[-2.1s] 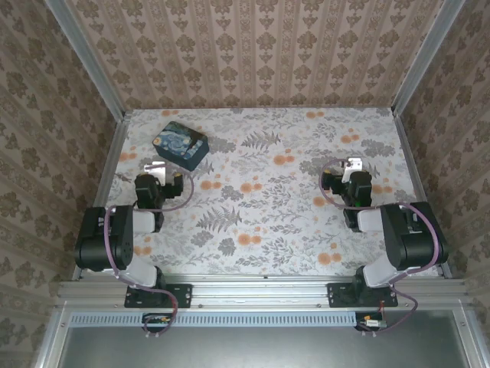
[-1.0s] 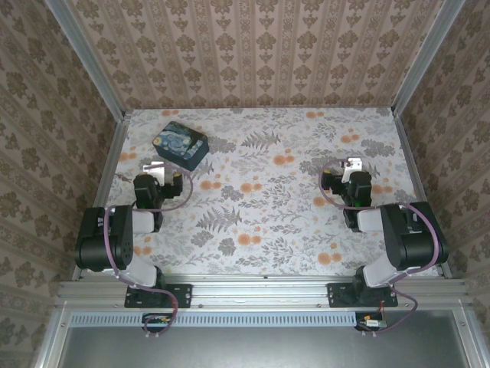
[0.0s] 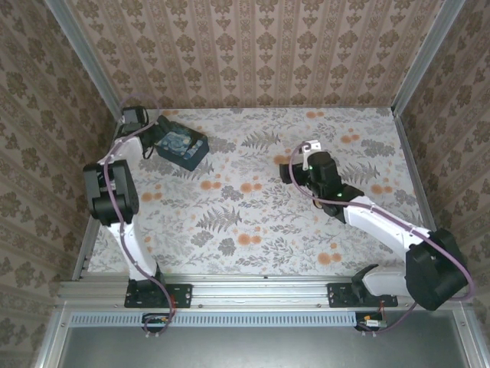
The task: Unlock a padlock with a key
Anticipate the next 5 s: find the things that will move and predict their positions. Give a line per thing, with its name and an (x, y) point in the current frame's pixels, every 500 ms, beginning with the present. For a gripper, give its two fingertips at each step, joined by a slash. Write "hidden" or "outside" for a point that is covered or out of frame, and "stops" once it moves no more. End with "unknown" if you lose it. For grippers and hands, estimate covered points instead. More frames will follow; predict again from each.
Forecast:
blue Starry Night tin box: (181, 145) (187, 144) (248, 148) (279, 151) (277, 152) (266, 161) (249, 169) (248, 174) (260, 179) (269, 179) (267, 179)
robot's left gripper: (150, 141)/(167, 124) (164, 132)/(179, 120) (227, 134)/(243, 132) (225, 135)/(243, 133) (216, 170)/(236, 167) (241, 183)/(259, 177) (230, 184)/(248, 175) (224, 148)/(239, 141) (270, 152)/(282, 152) (219, 151)/(235, 147) (138, 171)/(155, 159)
robot's right gripper: (285, 163)/(311, 158) (272, 168)/(297, 160) (275, 170)/(301, 161) (297, 141)/(322, 140) (285, 129)/(305, 130) (274, 159)/(290, 159) (251, 178)/(270, 177) (243, 165)/(262, 161) (277, 153)/(298, 154) (281, 168)/(300, 170) (274, 169)/(293, 171)

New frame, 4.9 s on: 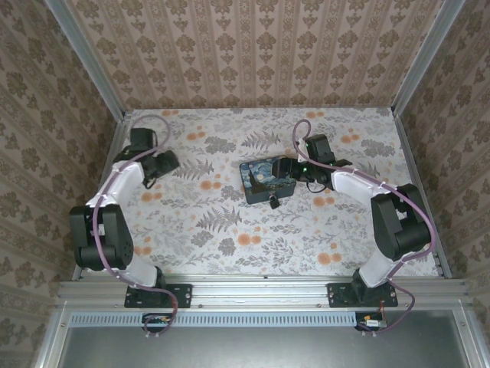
small keys on a ring: hidden hidden (123, 178) (123, 178) (123, 178) (123, 178) (123, 178) (123, 178) (123, 178) (141, 172) (184, 158)
robot's left gripper: (155, 173)/(174, 162) (119, 182)/(127, 173) (120, 181)/(126, 174) (120, 176)/(124, 172) (120, 177)/(122, 175) (120, 176)/(121, 175) (111, 166)/(120, 160) (117, 179)/(125, 174) (120, 178)/(124, 176) (123, 176)/(123, 176) (160, 154)/(160, 154)
robot's right gripper: (274, 169)/(293, 171) (269, 164)/(289, 165) (264, 166)/(284, 166) (263, 166)/(283, 166) (262, 162)/(282, 162) (261, 160)/(282, 160) (259, 157)/(280, 156) (261, 160)/(282, 159) (259, 157)/(280, 156) (259, 157)/(280, 157) (256, 161)/(277, 161)

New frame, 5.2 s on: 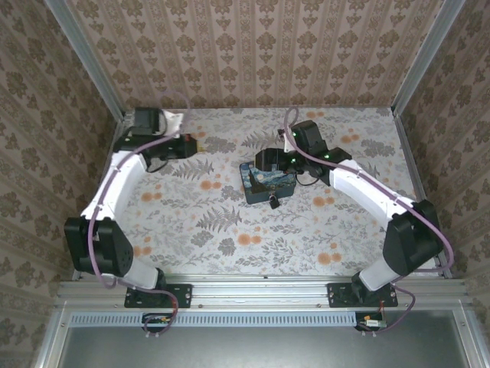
small keys on a ring: (201, 152) (260, 156) (257, 153) (254, 151) (254, 151) (254, 150) (253, 149) (253, 150) (253, 151) (257, 161) (263, 174)
robot's left gripper: (198, 146)/(199, 146) (254, 153)/(254, 153) (254, 151)/(255, 151) (252, 149)/(253, 149) (251, 148)/(251, 148) (250, 145)/(250, 145) (251, 147)/(251, 147) (251, 148)/(251, 148) (251, 147)/(251, 147) (245, 155)/(252, 149) (255, 167)/(261, 173)
robot's right gripper: (257, 161)/(277, 163) (270, 168)/(279, 170) (263, 159)/(269, 160) (257, 146)/(262, 147) (261, 143)/(267, 144) (260, 145)/(265, 146) (258, 145)/(264, 146) (256, 144)/(260, 144) (258, 144)/(258, 144) (263, 152)/(264, 152) (276, 157)/(276, 157)

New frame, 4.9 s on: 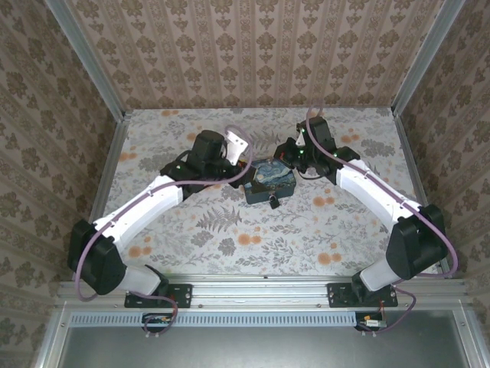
small keys on a ring: (261, 173) (273, 175) (277, 174) (277, 173) (279, 174) (279, 173) (277, 169) (276, 166) (276, 168) stops
robot's left gripper: (250, 166)/(257, 170) (264, 169)/(270, 177) (267, 170)/(272, 178) (269, 170)/(272, 174) (272, 175)/(272, 175) (271, 175)/(271, 175) (272, 172)/(272, 172) (271, 169)/(271, 169) (271, 171)/(271, 171) (273, 175)/(273, 175) (274, 174)/(274, 174)
robot's right gripper: (274, 155)/(275, 155) (278, 166)/(279, 166) (275, 167)/(275, 168) (273, 167)/(274, 167) (275, 169)/(275, 169) (273, 168)/(274, 169) (274, 165)/(274, 166) (273, 160)/(274, 161) (273, 162)/(274, 163) (275, 165)/(277, 166) (272, 162)/(278, 168)

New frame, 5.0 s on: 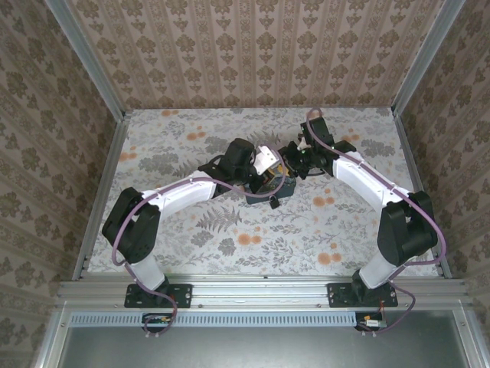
small keys on a ring: (278, 170) (270, 169) (264, 161) (265, 156) (266, 157) (266, 158) (267, 159) (269, 159) (271, 159) (269, 160) (267, 165)
robot's left gripper: (274, 174)/(274, 174) (268, 169)/(268, 169) (260, 160)/(260, 160) (262, 151)/(262, 151) (264, 153)/(264, 153) (264, 153)/(264, 153) (266, 155)/(266, 155) (267, 155)/(267, 155) (269, 156)/(269, 156) (261, 159)/(263, 161) (260, 162)/(260, 164)
robot's right gripper: (272, 162)/(278, 168) (288, 149)/(295, 155) (282, 165)/(288, 169) (276, 159)/(279, 160) (265, 154)/(267, 154) (264, 155)/(265, 155) (271, 152)/(273, 151) (265, 149)/(267, 149) (265, 146)/(265, 146) (269, 153)/(269, 153) (269, 163)/(269, 163)

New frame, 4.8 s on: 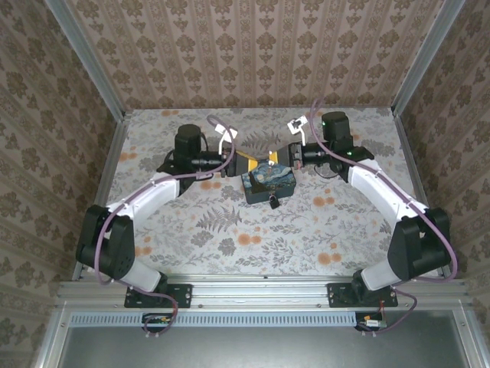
small keys on a ring: (264, 161) (270, 170) (269, 169) (269, 170) (270, 169) (267, 152) (267, 151) (267, 150) (267, 151) (266, 153) (267, 158)
robot's left gripper: (256, 161)/(257, 163) (267, 169)/(267, 170) (267, 169)/(267, 170) (268, 171)/(268, 171) (269, 169)/(269, 169) (268, 156)/(268, 156) (269, 155)/(269, 155) (269, 154)/(269, 154) (268, 153)/(268, 153) (267, 152)/(267, 152) (260, 153)/(261, 154)
robot's right gripper: (270, 156)/(270, 156) (268, 164)/(268, 164) (267, 163)/(267, 163) (265, 163)/(265, 163) (265, 162)/(266, 161) (272, 154)/(274, 156) (270, 144)/(271, 145) (269, 146)/(271, 146) (268, 148)/(269, 148) (267, 147)/(267, 147) (268, 155)/(268, 155)

